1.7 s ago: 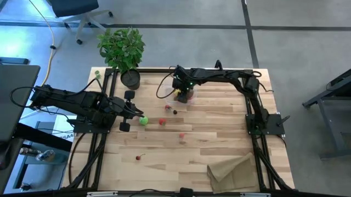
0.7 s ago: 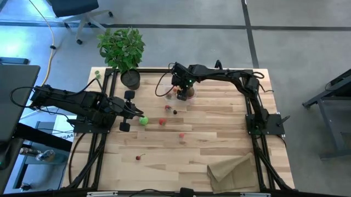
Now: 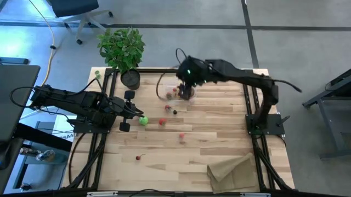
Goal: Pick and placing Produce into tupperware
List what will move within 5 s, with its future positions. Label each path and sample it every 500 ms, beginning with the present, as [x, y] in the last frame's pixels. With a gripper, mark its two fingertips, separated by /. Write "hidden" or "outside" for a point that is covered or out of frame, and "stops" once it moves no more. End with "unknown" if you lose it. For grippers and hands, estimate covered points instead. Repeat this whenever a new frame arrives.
robot's right gripper: [178, 87]/[181, 80] [184, 121]/[186, 113] [183, 136]/[185, 129] [185, 137]/[186, 130] [185, 137]/[184, 130] [182, 139]/[181, 132] [182, 140]/[180, 133] [183, 138]/[182, 133] [181, 137]/[181, 133] [178, 135]/[178, 132] [170, 126]/[169, 123]

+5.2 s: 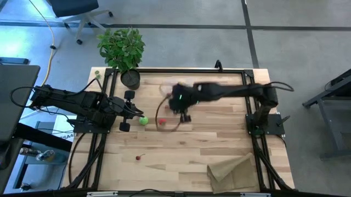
small red berry: hidden [180, 83] hidden hidden hidden hidden [184, 89] stops
robot's right gripper: [172, 111]/[172, 108] [179, 85]/[179, 83] [180, 90]/[181, 88] [180, 90]/[181, 88] [179, 90]/[181, 86] [181, 79]/[183, 75] [194, 87]/[195, 82] [195, 121]/[195, 117] [195, 118]/[196, 114] [195, 103]/[196, 101] [207, 88]/[208, 85]

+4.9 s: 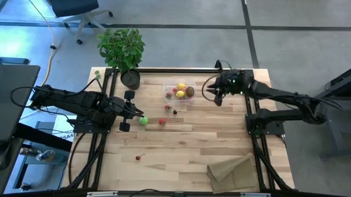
robot's left gripper: [143, 113]/[143, 113] [143, 113]/[143, 113] [143, 113]/[143, 113] [143, 113]/[143, 113] [150, 111]/[150, 112] [152, 112]/[152, 112] [152, 132]/[152, 132] [143, 141]/[143, 141] [143, 131]/[143, 131] [143, 119]/[143, 119] [141, 115]/[141, 115]

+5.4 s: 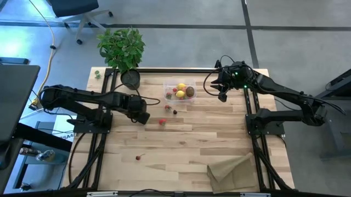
robot's left gripper: [139, 116]/[139, 116] [137, 122]/[137, 122] [139, 119]/[144, 123] [140, 114]/[146, 118] [140, 117]/[146, 121] [142, 119]/[149, 124] [140, 118]/[148, 125] [140, 120]/[148, 126] [141, 120]/[148, 125] [142, 120]/[148, 124] [145, 118]/[150, 123]

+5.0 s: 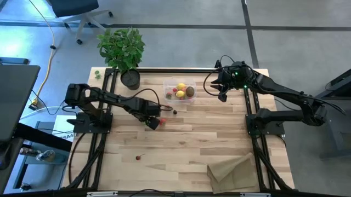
robot's left gripper: [145, 118]/[150, 123] [162, 101]/[167, 107] [175, 85]/[180, 92] [177, 89]/[181, 96] [175, 92]/[179, 98] [173, 93]/[176, 99] [173, 94]/[177, 100] [173, 94]/[177, 100] [173, 93]/[178, 100] [175, 88]/[179, 96] [171, 104]/[175, 114]

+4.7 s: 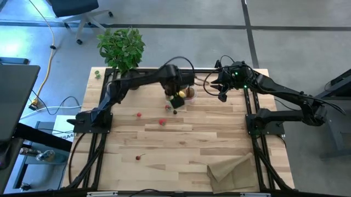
robot's left gripper: [169, 93]/[174, 102] [170, 110]/[175, 120] [164, 119]/[168, 129] [161, 118]/[161, 127] [157, 118]/[156, 122] [164, 116]/[163, 119] [164, 121]/[162, 123] [161, 118]/[159, 120] [162, 114]/[159, 120] [163, 117]/[159, 122] [164, 118]/[159, 124]

